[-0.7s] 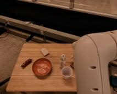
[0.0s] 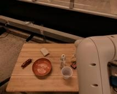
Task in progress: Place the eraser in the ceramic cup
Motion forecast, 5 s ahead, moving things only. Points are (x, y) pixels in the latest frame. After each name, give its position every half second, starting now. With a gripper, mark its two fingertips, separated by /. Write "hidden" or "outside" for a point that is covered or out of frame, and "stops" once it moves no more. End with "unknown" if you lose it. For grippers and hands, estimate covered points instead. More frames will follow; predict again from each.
black and orange eraser: (75, 65) (75, 65) (75, 65) (75, 65) (75, 61) (74, 60) (71, 65) (68, 69) (67, 71) (67, 71) (67, 72)
robot's right gripper: (72, 60)/(83, 65) (72, 61)/(82, 66) (73, 62)/(80, 65) (76, 64)/(77, 65) (77, 60)/(78, 60) (76, 56)/(77, 57) (74, 61)/(75, 61) (70, 65)/(71, 66) (68, 67)/(70, 67) (64, 66)/(74, 69) (62, 65)/(76, 69)

